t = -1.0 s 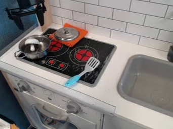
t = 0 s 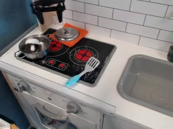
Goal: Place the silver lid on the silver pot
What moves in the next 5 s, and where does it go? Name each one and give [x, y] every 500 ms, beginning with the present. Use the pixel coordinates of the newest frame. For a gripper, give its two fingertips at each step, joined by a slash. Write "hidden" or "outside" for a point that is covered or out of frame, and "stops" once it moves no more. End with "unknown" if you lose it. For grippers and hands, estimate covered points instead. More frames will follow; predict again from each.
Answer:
silver lid: [67, 34] [67, 34] [67, 34] [68, 35] [69, 34] [52, 22] [33, 29] [32, 42] [32, 43] [33, 43] [34, 43]
black robot gripper: [42, 24]/[61, 22] [56, 29]/[72, 29] [62, 34]/[73, 34] [64, 34]/[70, 33] [66, 33]/[72, 33] [48, 20]/[55, 19] [28, 27]/[35, 26] [28, 40]/[35, 39] [29, 43]/[36, 42] [30, 43]/[42, 40] [28, 42]/[46, 39]

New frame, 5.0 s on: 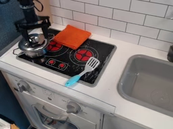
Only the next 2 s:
black robot gripper: [28, 42]/[46, 39] [23, 23]/[42, 19] [20, 18]/[40, 13] stops

